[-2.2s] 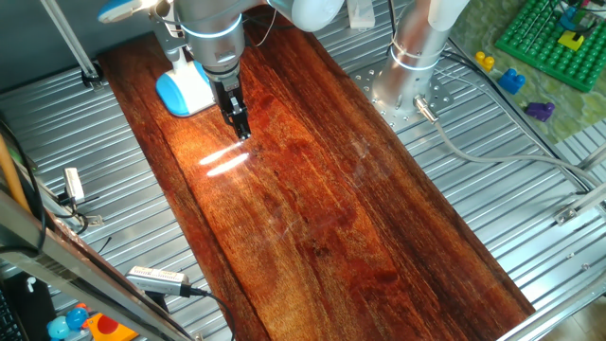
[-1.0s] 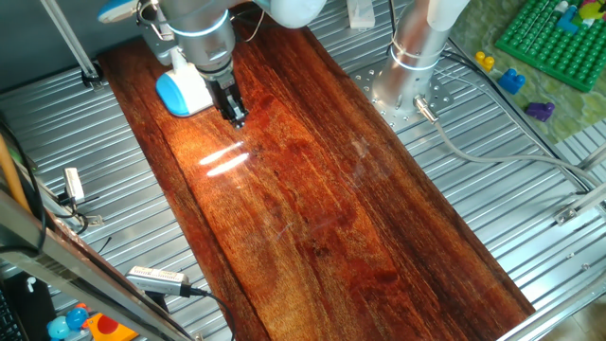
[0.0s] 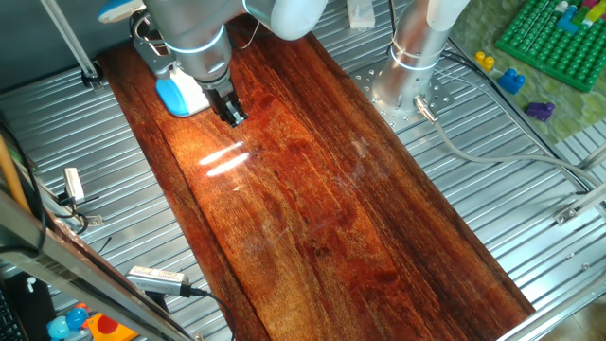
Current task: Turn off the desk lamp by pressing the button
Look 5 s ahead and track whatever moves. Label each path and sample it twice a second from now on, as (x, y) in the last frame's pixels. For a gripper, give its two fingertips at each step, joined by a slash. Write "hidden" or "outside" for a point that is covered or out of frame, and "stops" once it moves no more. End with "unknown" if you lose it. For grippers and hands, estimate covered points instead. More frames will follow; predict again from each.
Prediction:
gripper: (234, 125)/(234, 125) (227, 116)/(227, 116) (219, 104)/(219, 104) (209, 95)/(209, 95) (201, 96)/(201, 96) (198, 98)/(198, 98) (199, 96)/(199, 96) stops

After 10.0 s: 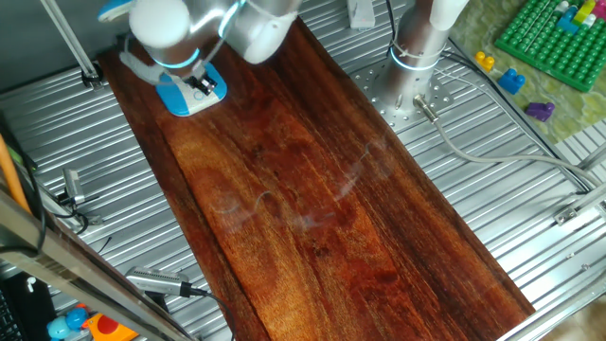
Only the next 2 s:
gripper: (199, 86)/(199, 86) (192, 94)/(192, 94) (195, 104)/(195, 104) (193, 109)/(193, 109) (184, 117)/(184, 117)

